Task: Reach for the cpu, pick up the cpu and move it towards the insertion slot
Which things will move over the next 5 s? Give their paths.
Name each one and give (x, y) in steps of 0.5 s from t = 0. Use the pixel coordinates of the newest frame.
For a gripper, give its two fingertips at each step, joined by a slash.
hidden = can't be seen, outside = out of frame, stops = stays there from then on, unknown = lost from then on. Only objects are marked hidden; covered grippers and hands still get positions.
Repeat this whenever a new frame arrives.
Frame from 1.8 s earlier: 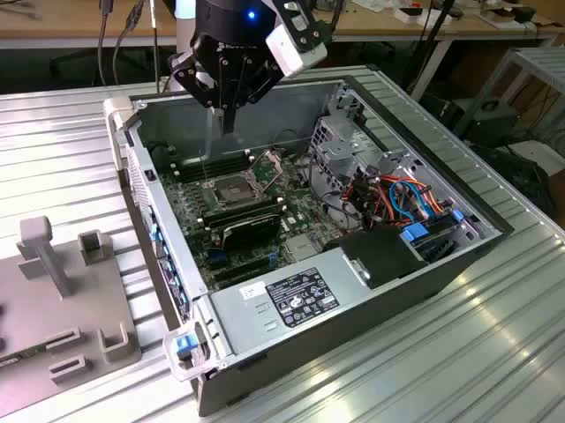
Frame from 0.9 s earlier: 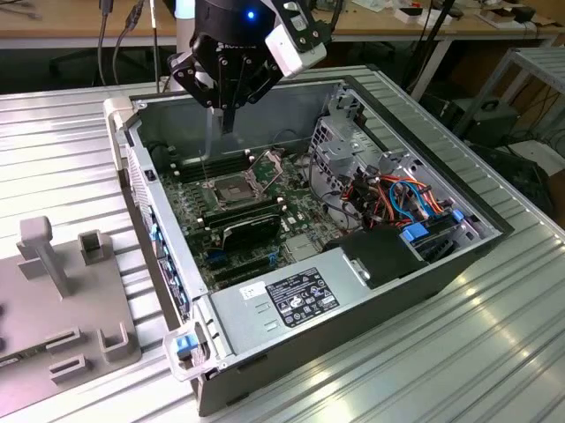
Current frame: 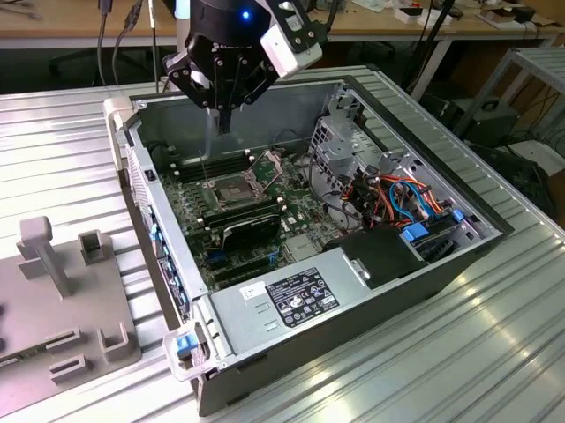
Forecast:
black robot gripper: (222, 133)/(226, 132) (218, 134)/(223, 133) (214, 134)/(219, 134) (211, 135)/(216, 134) (207, 136)/(213, 135) (202, 136)/(208, 135) (198, 137)/(204, 136) (194, 138)/(200, 137) (190, 139)/(195, 138) (185, 139)/(190, 138) (181, 140)/(186, 139)

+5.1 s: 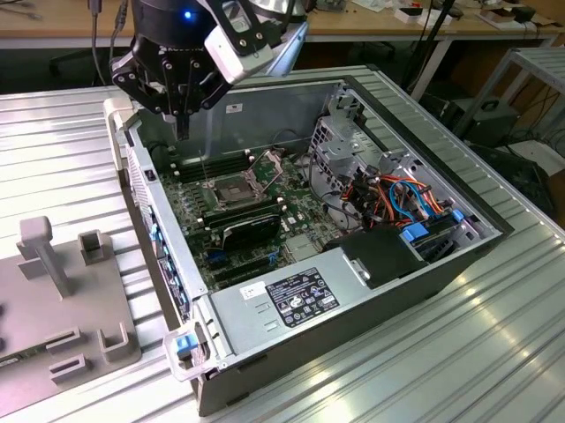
black robot gripper: (180, 140)/(185, 139) (176, 141)/(182, 140) (173, 141)/(178, 140) (169, 142)/(175, 141) (166, 143)/(171, 142) (162, 144)/(167, 143) (158, 145)/(163, 144) (153, 146)/(159, 145) (149, 146)/(155, 146) (144, 147)/(150, 146) (138, 148)/(145, 147)

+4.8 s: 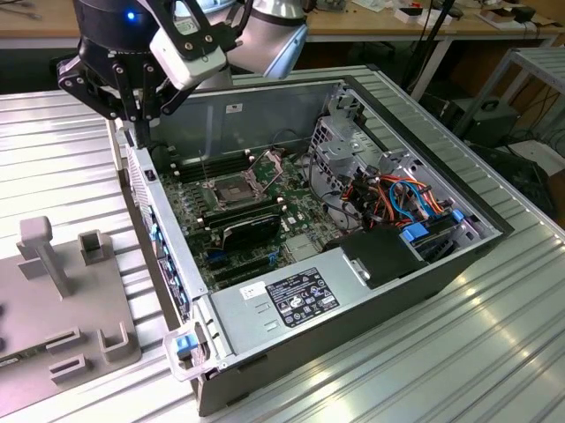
black robot gripper: (140, 147)/(147, 146) (135, 148)/(142, 147) (130, 149)/(136, 148) (124, 150)/(131, 149) (116, 152)/(123, 150) (110, 153)/(117, 152) (105, 154)/(112, 153) (100, 155)/(107, 153) (98, 156)/(106, 154) (95, 156)/(103, 155) (90, 157)/(98, 155)

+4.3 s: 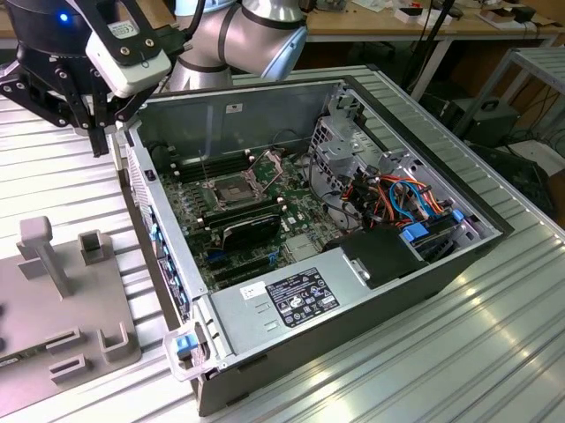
black robot gripper: (97, 156)/(105, 154) (92, 157)/(100, 155) (87, 158)/(94, 156) (82, 159)/(89, 157) (77, 160)/(84, 158) (72, 160)/(79, 159) (67, 161)/(75, 160) (60, 163)/(69, 160) (55, 164)/(64, 161) (49, 165)/(58, 163) (41, 166)/(49, 164)

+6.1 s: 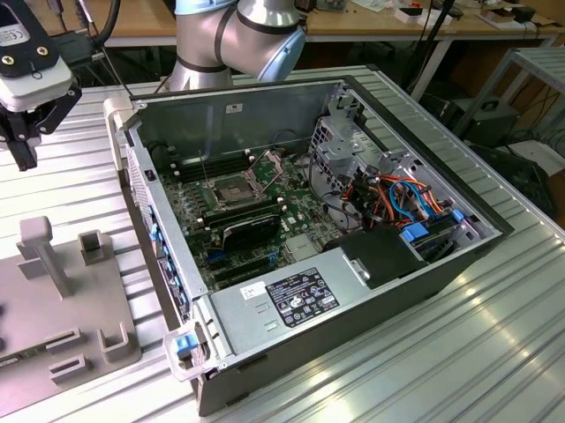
black robot gripper: (24, 169)/(33, 167) (16, 171)/(25, 169) (9, 173)/(18, 170) (1, 174)/(10, 172) outside outside outside outside outside outside outside

